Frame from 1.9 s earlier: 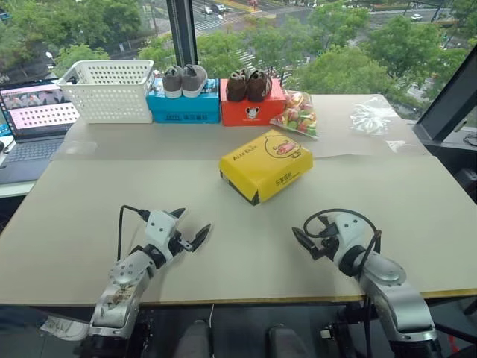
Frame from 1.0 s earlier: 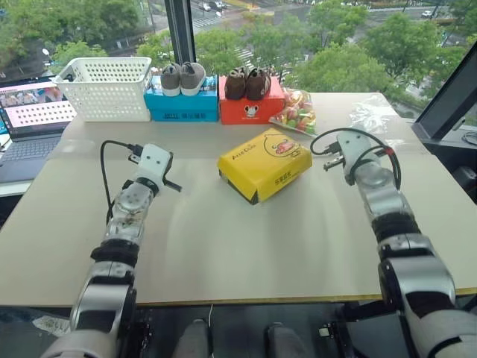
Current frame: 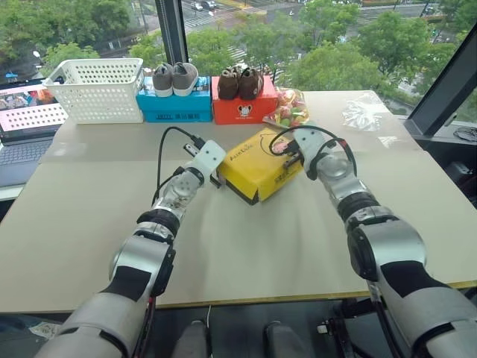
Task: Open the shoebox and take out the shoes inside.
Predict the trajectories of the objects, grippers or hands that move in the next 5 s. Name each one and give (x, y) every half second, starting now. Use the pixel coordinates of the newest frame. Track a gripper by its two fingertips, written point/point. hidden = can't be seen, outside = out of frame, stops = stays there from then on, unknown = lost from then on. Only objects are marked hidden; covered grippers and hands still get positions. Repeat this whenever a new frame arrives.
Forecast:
yellow duck shoebox: (259, 166) (258, 165) (257, 164) (243, 167) (218, 175) (213, 178) (220, 186) (227, 204) (231, 230) stops
left gripper: (209, 155)/(223, 163) (195, 155)/(209, 160) (181, 155)/(196, 158) (165, 151)/(180, 152) (134, 144)/(150, 145) (117, 171)/(132, 175) (140, 195)/(153, 202) (164, 205)/(174, 215) (170, 229)/(181, 240) (157, 213)/(167, 233) (160, 172)/(170, 213)
right gripper: (298, 142)/(288, 151) (300, 141)/(289, 150) (301, 140)/(291, 149) (291, 143)/(281, 154) (278, 155)/(268, 168) (275, 162)/(267, 173) (273, 178)/(266, 188) (283, 202)/(278, 212) (287, 227)/(284, 236) (315, 217)/(312, 223) (321, 228)/(320, 255)

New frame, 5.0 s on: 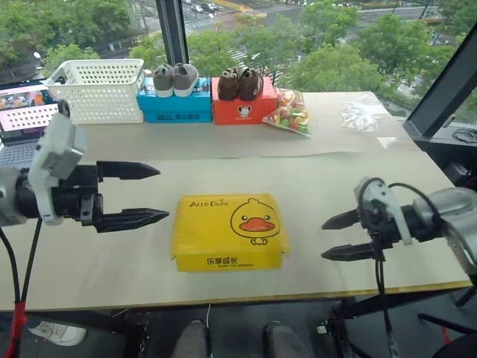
yellow duck shoebox: (230, 232) (228, 233) (215, 228) (205, 209) (207, 214) (208, 215) (207, 215) (206, 215) (204, 215) (195, 201) (186, 186)
green shoe: hidden hidden hidden (205, 232) (205, 232) (205, 232) (205, 232) (202, 231) (199, 229) (190, 205) (182, 181)
green shoe: hidden hidden hidden (212, 212) (212, 212) (212, 212) (212, 212) (210, 211) (208, 210) (202, 194) (196, 177)
left gripper: (160, 172)/(170, 213) (161, 186)/(162, 233) (150, 207)/(148, 254) (143, 222)/(139, 271) (140, 225)/(142, 271) (117, 213)/(123, 251) (111, 213)/(117, 248) (111, 212)/(118, 247) (111, 211)/(119, 246) stops
right gripper: (321, 228)/(320, 255) (297, 267)/(294, 271) (278, 234)/(275, 237) (254, 165)/(253, 168) (252, 164)/(251, 167) (240, 205)/(240, 207) (236, 211)/(238, 233) (234, 214)/(237, 235) (233, 220)/(234, 233) (224, 199)/(224, 210) (215, 178)/(215, 188)

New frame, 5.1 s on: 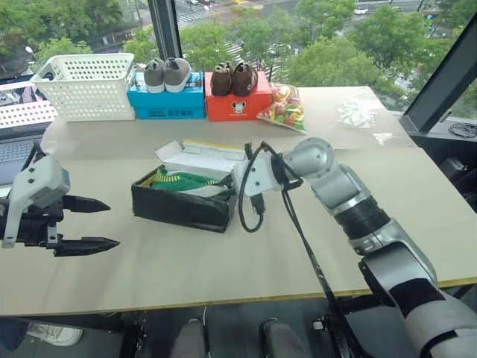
yellow duck shoebox: (190, 188) (199, 182) (203, 179) (200, 178) (199, 178) (197, 179) (196, 179) (196, 179) (197, 179) (191, 185) (184, 191)
green shoe: (186, 185) (194, 185) (200, 182) (218, 176) (264, 173) (310, 170) (330, 167) stops
green shoe: (198, 181) (206, 177) (209, 173) (206, 172) (203, 175) (200, 178) (198, 180) (199, 180) (200, 180) (220, 157) (245, 128)
left gripper: (111, 209)/(120, 242) (112, 207)/(121, 242) (114, 205)/(123, 240) (119, 202)/(128, 237) (126, 199)/(134, 233) (134, 197)/(141, 230) (135, 197)/(141, 230) (129, 199)/(137, 233) (124, 202)/(133, 236) (129, 202)/(138, 235) (135, 199)/(142, 233)
right gripper: (217, 183)/(215, 194) (225, 181)/(224, 192) (229, 177)/(227, 186) (242, 174)/(240, 180) (277, 178)/(275, 185) (311, 182)/(310, 191) (304, 184)/(304, 199) (258, 180)/(264, 188) (212, 176)/(223, 177) (232, 148)/(239, 148) (261, 109)/(264, 111)

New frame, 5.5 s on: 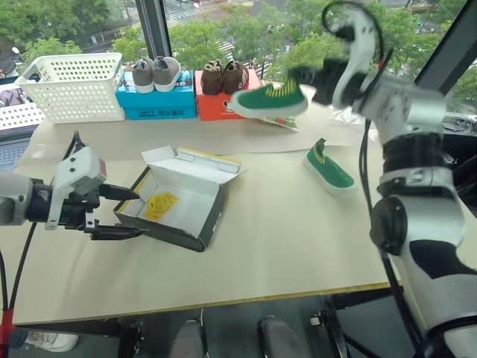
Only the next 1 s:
green shoe: (270, 100) (276, 144) (283, 171)
right gripper: (290, 71)/(288, 75) (294, 132)/(293, 137) (317, 147)/(297, 173)

